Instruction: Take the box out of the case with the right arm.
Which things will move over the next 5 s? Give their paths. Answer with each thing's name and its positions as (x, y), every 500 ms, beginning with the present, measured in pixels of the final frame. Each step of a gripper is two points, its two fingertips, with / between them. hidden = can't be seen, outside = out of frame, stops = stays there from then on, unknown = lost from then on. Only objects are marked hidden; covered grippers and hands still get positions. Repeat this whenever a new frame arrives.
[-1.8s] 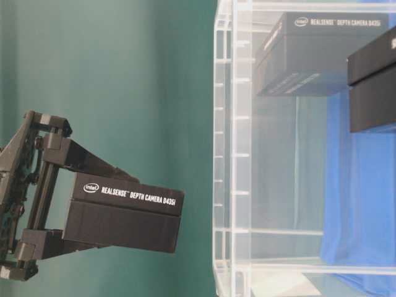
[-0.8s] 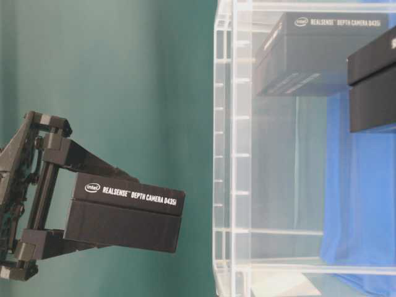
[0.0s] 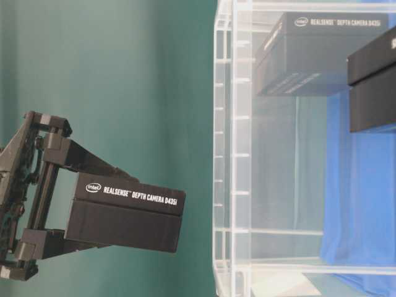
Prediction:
black RealSense camera box: (125, 213) (107, 239) (87, 251) (82, 259) (194, 261) (359, 268) (381, 263) (383, 261) (384, 257) stops
robot's right gripper: (116, 239)/(128, 184) (102, 264)/(118, 197) (66, 294)/(91, 193) (64, 294)/(90, 193) outside/(199, 206) outside outside outside outside outside/(257, 187) outside/(235, 172)

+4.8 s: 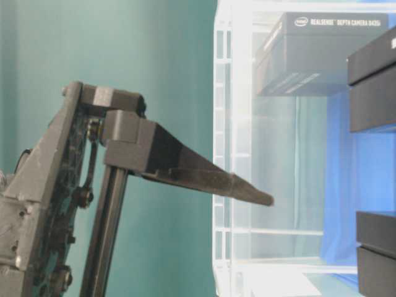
robot's right gripper: outside/(255, 194) (192, 198)/(205, 70) outside outside outside outside outside outside outside (175, 59)/outside (179, 102)/(188, 35)

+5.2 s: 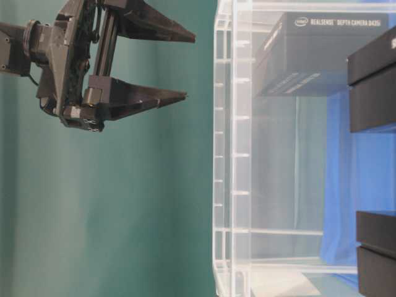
black RealSense camera box: (318, 54) (318, 54) (318, 54) (318, 54) (318, 54) (318, 54) (318, 54) (318, 55) (319, 56) (314, 56) (306, 55)
robot's right gripper: (179, 101)/(188, 34) (180, 100)/(189, 34) (180, 100)/(188, 34) (180, 100)/(189, 34) (181, 100)/(189, 34) (186, 97)/(194, 30) (222, 99)/(226, 32) (276, 96)/(278, 27) (289, 99)/(292, 29) (288, 88)/(290, 36) (288, 88)/(290, 36)

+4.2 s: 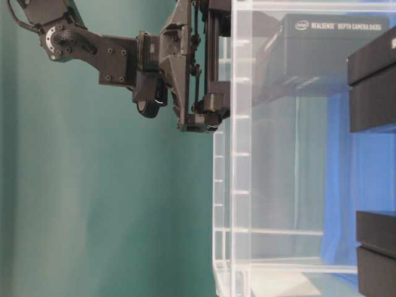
black RealSense camera box: (319, 56) (311, 56) (303, 55) (240, 53) (170, 49) (160, 48) (159, 48) (159, 48) (157, 47) (153, 42) (150, 36)
robot's right gripper: (288, 98)/(291, 31) (289, 88)/(290, 36) (286, 87)/(288, 36) (202, 86)/(202, 34) (141, 84)/(141, 33) (137, 83)/(137, 31) (137, 83)/(137, 32) (137, 83)/(137, 32) (137, 83)/(136, 32) (135, 80)/(134, 29) (125, 70)/(124, 14)

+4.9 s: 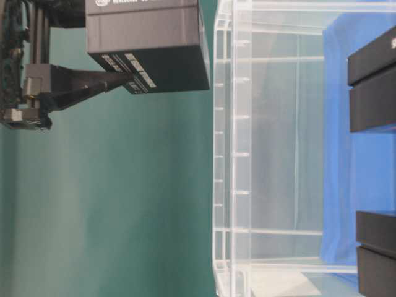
black RealSense camera box: (150, 38) (151, 24) (151, 9) (152, 3) (171, 5) (267, 2) hidden hidden hidden hidden hidden
robot's right gripper: (127, 75)/(127, 20) (107, 28)/outside outside outside outside outside outside outside outside outside outside

